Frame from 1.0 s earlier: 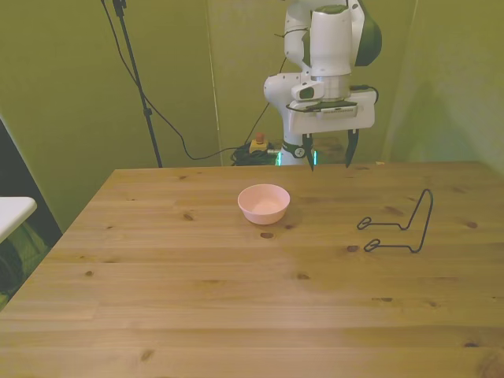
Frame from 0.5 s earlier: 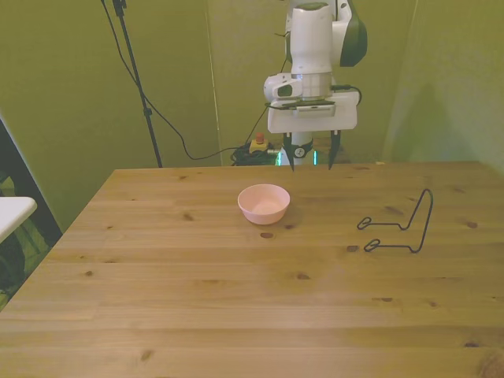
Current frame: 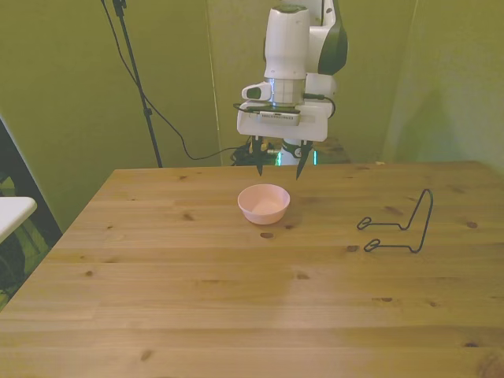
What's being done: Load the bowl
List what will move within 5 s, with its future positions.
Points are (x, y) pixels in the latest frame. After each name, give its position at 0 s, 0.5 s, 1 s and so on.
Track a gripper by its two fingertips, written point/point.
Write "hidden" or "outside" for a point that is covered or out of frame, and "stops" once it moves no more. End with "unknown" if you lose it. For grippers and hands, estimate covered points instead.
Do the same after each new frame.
pink bowl: (264, 204) (264, 204) (264, 204) (264, 204) (273, 193) (284, 180) (294, 169) (330, 171) (376, 179) (388, 191) (401, 203)
gripper: (263, 171)/(295, 175) (267, 194)/(299, 200) (264, 205)/(295, 211) (274, 209)/(297, 213) (286, 214)/(293, 215) (297, 204)/(298, 204) (317, 159)/(317, 159) (358, 156)/(358, 156) (400, 162)/(400, 162) (412, 173)/(412, 173) (416, 182)/(416, 182)

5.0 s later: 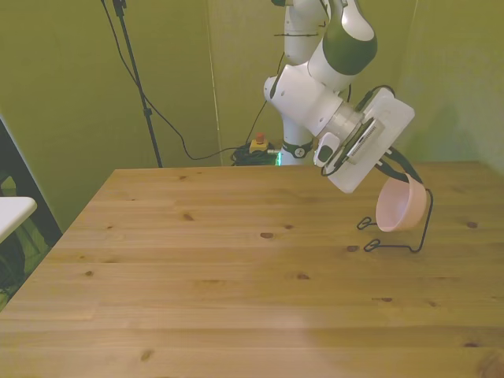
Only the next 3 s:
pink bowl: (401, 203) (400, 205) (400, 210) (399, 215) stops
gripper: (416, 182)/(416, 182) (414, 183)/(414, 183) (414, 189)/(414, 189) (413, 194)/(413, 194) (414, 197)/(415, 195) (403, 192)/(414, 179) (351, 177)/(378, 160)

